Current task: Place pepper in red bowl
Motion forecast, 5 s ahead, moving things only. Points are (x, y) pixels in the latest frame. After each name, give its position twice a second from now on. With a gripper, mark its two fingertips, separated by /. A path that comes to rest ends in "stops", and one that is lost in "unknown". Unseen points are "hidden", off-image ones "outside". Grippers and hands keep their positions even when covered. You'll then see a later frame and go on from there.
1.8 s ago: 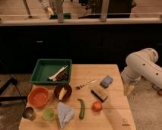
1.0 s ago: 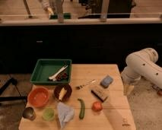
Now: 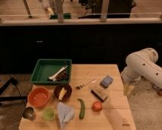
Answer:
robot's right gripper: (125, 95)/(120, 76) (125, 95)/(120, 76) (125, 95)/(119, 77) (120, 100)/(107, 83) (110, 104)/(92, 91) (105, 105)/(87, 95) (102, 106)/(83, 98) (99, 107)/(80, 99) (96, 107)/(78, 100) (93, 110)/(76, 103) (92, 110)/(75, 104)

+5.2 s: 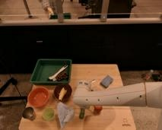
green pepper: (82, 109) (82, 109) (82, 109) (83, 108) (83, 107) (85, 103) (77, 107) (61, 110) (52, 103) (44, 101) (38, 97)
robot's right gripper: (92, 110)/(75, 104) (91, 111)/(75, 105) (89, 111)/(77, 106) (85, 110)/(80, 108) (85, 109)/(81, 107) (87, 105)/(82, 103) (80, 108)/(75, 106) (64, 111)/(58, 110) (56, 103)/(49, 101) (50, 105)/(39, 102) (44, 100)/(33, 98)

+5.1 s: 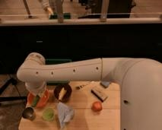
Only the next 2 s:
green pepper: (38, 96) (36, 93) (38, 90) (42, 90) (43, 92)
robot's right gripper: (43, 99)/(32, 96) (41, 95)/(30, 92) (43, 92)/(33, 89) (45, 91)/(36, 88) (50, 93)/(34, 87)

